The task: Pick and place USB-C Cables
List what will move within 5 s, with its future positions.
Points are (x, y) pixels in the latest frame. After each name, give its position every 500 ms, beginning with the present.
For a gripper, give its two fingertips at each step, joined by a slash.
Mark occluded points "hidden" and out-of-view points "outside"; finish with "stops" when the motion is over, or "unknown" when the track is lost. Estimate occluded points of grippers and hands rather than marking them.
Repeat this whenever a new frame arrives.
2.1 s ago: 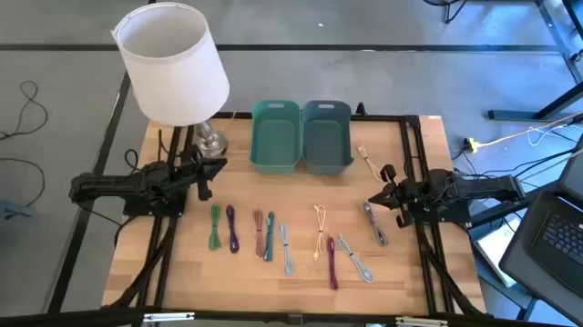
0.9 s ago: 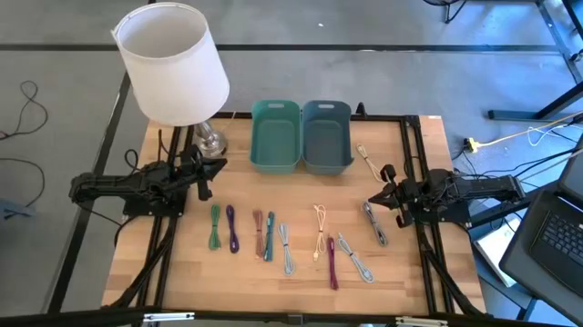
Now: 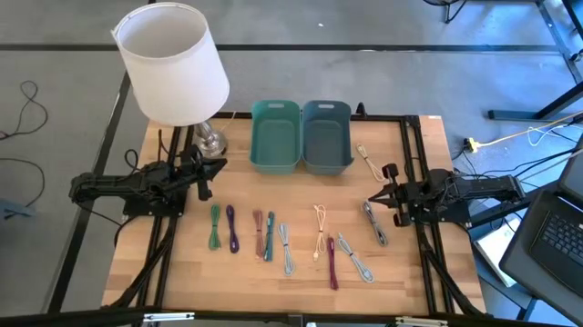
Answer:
robot's left gripper: (227, 161)/(227, 161) (224, 155)/(224, 155) (224, 161)/(224, 162) (246, 184)/(245, 186) (242, 176)/(242, 177) (240, 179)/(240, 180) (242, 181)/(242, 182) stops
robot's right gripper: (369, 200)/(368, 199) (374, 196)/(374, 195) (375, 181)/(375, 180) (379, 187)/(379, 186) (372, 170)/(373, 169) (377, 162)/(378, 162) (372, 161)/(380, 156) (373, 165)/(379, 162) (377, 162)/(377, 162) (370, 164)/(376, 159) (366, 165)/(377, 160)

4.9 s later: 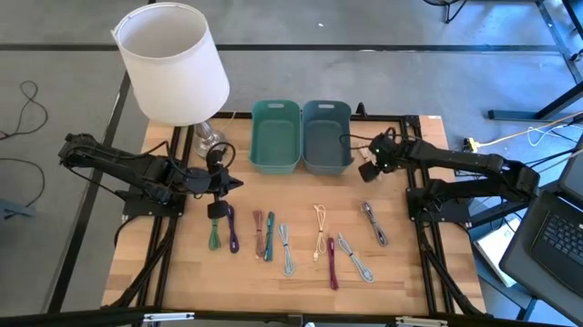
white coiled cable: (370, 163) (370, 163) (370, 159) (365, 140) (332, 125) (325, 132) (323, 144) stops
robot's right gripper: (366, 167)/(377, 162) (366, 171)/(377, 166) (381, 163)/(382, 163) (364, 142)/(365, 142) (335, 131)/(335, 131) (329, 137)/(329, 137) (322, 138)/(330, 132) (341, 144)/(348, 135) (357, 223)/(361, 214) (352, 262)/(357, 252) (349, 261)/(354, 253)

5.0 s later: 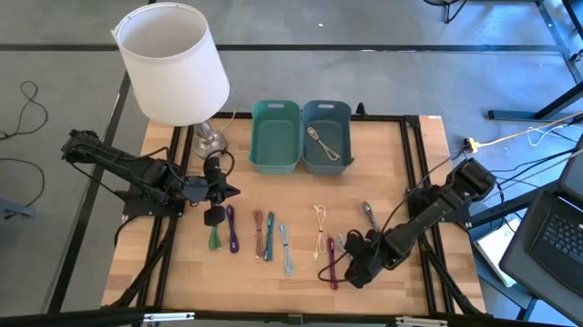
light gray coiled cable: (356, 259) (351, 256) (349, 235) (348, 211) (331, 151) (326, 122) (328, 128) (328, 140) stops
robot's left gripper: (239, 192)/(239, 193) (239, 192)/(239, 193) (239, 192)/(239, 193) (240, 193)/(240, 193) (240, 194)/(240, 194) (242, 201)/(242, 201) (240, 206)/(240, 206) (237, 211)/(237, 211) stops
robot's right gripper: (349, 261)/(354, 253) (350, 251)/(350, 251) (369, 227)/(369, 227) (349, 203)/(349, 203) (338, 141)/(338, 141) (334, 110)/(334, 110) (326, 127)/(326, 127) (329, 138)/(329, 138) (328, 146)/(328, 146) (323, 143)/(331, 138) (329, 136)/(336, 131)

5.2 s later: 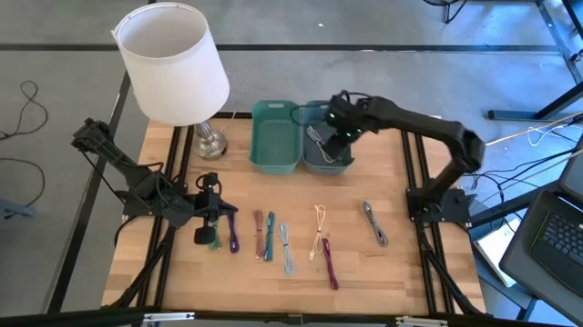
green coiled cable: (214, 227) (214, 227) (214, 227) hidden hidden hidden hidden (211, 223) (229, 219) (255, 235) (272, 222)
robot's left gripper: (237, 211)/(237, 211) (236, 212)/(236, 212) (216, 238)/(216, 238) (205, 219)/(205, 219) (201, 218)/(208, 221) (209, 219)/(217, 222) (212, 221)/(217, 223) (206, 218)/(207, 218) (233, 217)/(233, 218) (253, 232)/(253, 233) (278, 232)/(277, 232)
robot's right gripper: (335, 145)/(341, 138) (354, 202)/(358, 193) (355, 231)/(358, 220) (357, 218)/(361, 208) (356, 215)/(360, 205) (355, 215)/(360, 205) (355, 214)/(359, 204) (355, 214)/(359, 204) (353, 211)/(358, 201) (350, 207)/(355, 197) (342, 208)/(347, 197)

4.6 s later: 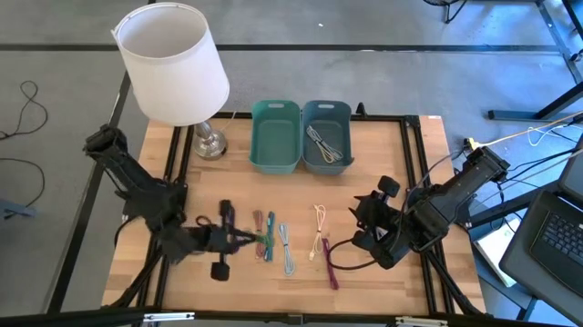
green coiled cable: (261, 239) (275, 218) (284, 202) (283, 197) (281, 199) (283, 201) (300, 175) (321, 141) (328, 134) (328, 142) (328, 144)
robot's left gripper: (260, 241)/(260, 241) (281, 223)/(281, 223) (286, 198)/(285, 199) (285, 198)/(284, 199) (284, 199)/(284, 200) (287, 196)/(284, 202) (290, 188)/(289, 200) (289, 193)/(288, 204) (287, 200)/(286, 211) stops
robot's right gripper: (349, 208)/(354, 198) (339, 209)/(344, 198) (316, 210)/(319, 198) (292, 207)/(293, 194) (279, 204)/(279, 195) (278, 200)/(278, 198) (327, 173)/(328, 171) (330, 128)/(331, 127) (321, 122)/(322, 121) (324, 134)/(324, 133) (320, 138)/(325, 134)

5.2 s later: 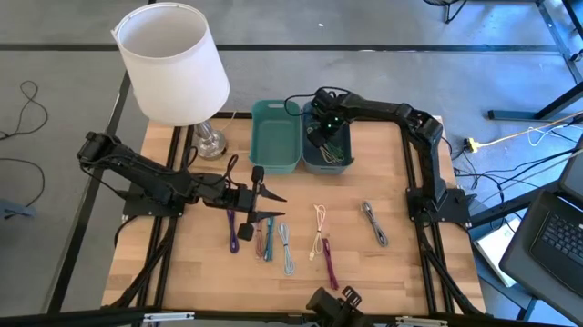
pink coiled cable: (259, 233) (259, 233) (259, 233) (259, 233) (260, 233) (261, 233) (261, 232) (263, 232) (266, 232) (283, 223) (291, 212)
robot's left gripper: (287, 203)/(285, 214) (286, 205)/(285, 215) (283, 214)/(280, 224) (254, 225)/(258, 232) (252, 228)/(258, 232) (255, 225)/(262, 230) (258, 227)/(265, 232) (262, 229)/(262, 230) (266, 229)/(266, 229) (279, 235)/(279, 235) (289, 208)/(289, 209)
robot's right gripper: (320, 138)/(326, 133) (327, 130)/(334, 122) (342, 175)/(348, 164) (346, 209)/(351, 197) (348, 213)/(353, 200) (348, 212)/(353, 199) (348, 211)/(353, 199) (349, 211)/(354, 198) (349, 211)/(354, 198) (339, 206)/(344, 193) (313, 214)/(317, 200)

